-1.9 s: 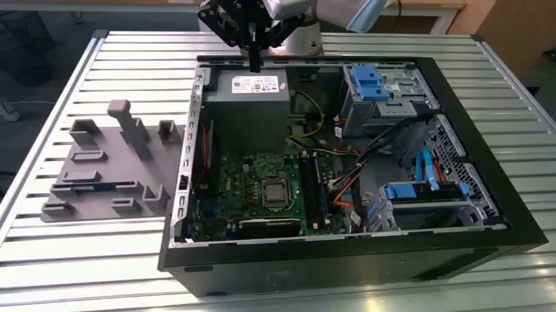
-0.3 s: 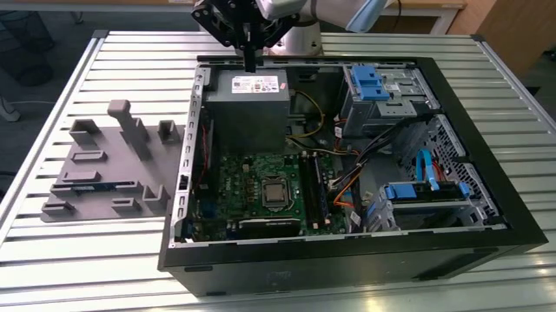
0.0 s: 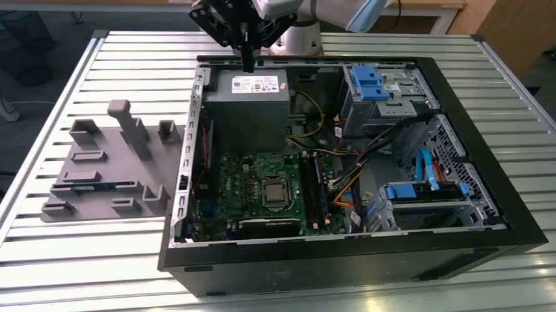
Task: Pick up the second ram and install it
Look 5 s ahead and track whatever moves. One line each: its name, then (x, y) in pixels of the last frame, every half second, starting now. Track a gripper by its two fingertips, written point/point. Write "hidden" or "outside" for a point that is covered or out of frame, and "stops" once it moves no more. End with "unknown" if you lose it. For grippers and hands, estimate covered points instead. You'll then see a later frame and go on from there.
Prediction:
gripper: (248, 70)/(247, 70) (247, 70)/(246, 70) (245, 70)/(244, 70) (243, 70)/(243, 70) (241, 70)/(240, 70) (239, 70)/(238, 70) (237, 70)/(236, 70) (235, 70)/(235, 70) (234, 70)/(233, 70) stops

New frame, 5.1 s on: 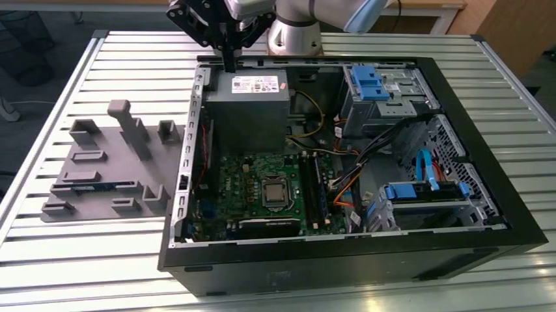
gripper: (230, 70)/(229, 70) (227, 70)/(227, 70) (223, 70)/(223, 70) (220, 71)/(220, 71) (218, 71)/(217, 71) (215, 71)/(215, 71) (214, 71)/(213, 71) (212, 71)/(212, 71) (210, 71)/(210, 71) stops

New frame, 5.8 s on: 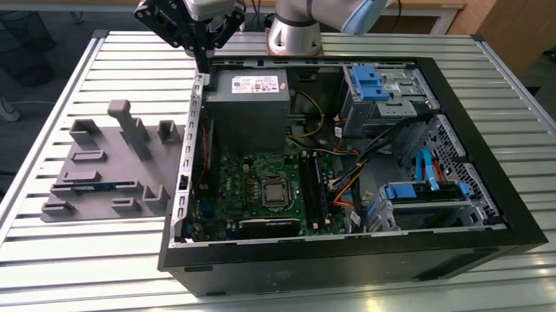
gripper: (205, 71)/(204, 71) (203, 71)/(203, 71) (201, 71)/(201, 71) (199, 71)/(199, 71) (197, 71)/(197, 71) (195, 71)/(195, 71) (193, 71)/(193, 71) (190, 71)/(189, 71) (187, 71)/(187, 71) (184, 72)/(184, 71) (180, 72)/(180, 72)

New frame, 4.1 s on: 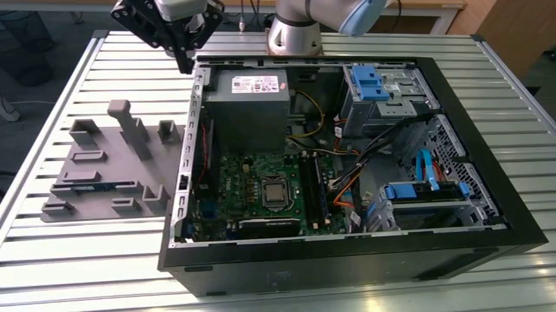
gripper: (186, 71)/(186, 71) (183, 72)/(183, 71) (179, 72)/(179, 72) (174, 72)/(174, 72) (171, 72)/(171, 72) (169, 73)/(169, 73) (166, 73)/(165, 73) (159, 73)/(158, 73) (153, 73)/(152, 73) (148, 74)/(147, 74) (143, 74)/(143, 74)

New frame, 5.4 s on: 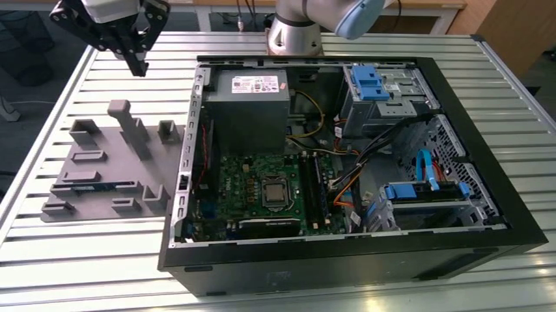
gripper: (140, 74)/(140, 74) (137, 74)/(136, 74) (134, 74)/(134, 74) (132, 74)/(131, 74) (129, 74)/(128, 74) (126, 74)/(125, 74) (122, 75)/(121, 75) (117, 76)/(117, 76) (110, 78)/(110, 78) (101, 79)/(100, 79) (91, 79)/(91, 79)

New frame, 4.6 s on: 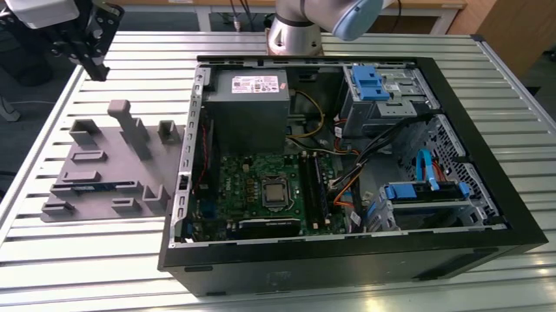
gripper: (99, 79)/(99, 79) (89, 79)/(88, 79) (79, 79)/(78, 79) (70, 79)/(69, 79) (62, 79)/(61, 79) (54, 79)/(53, 79) (48, 80)/(47, 80) stops

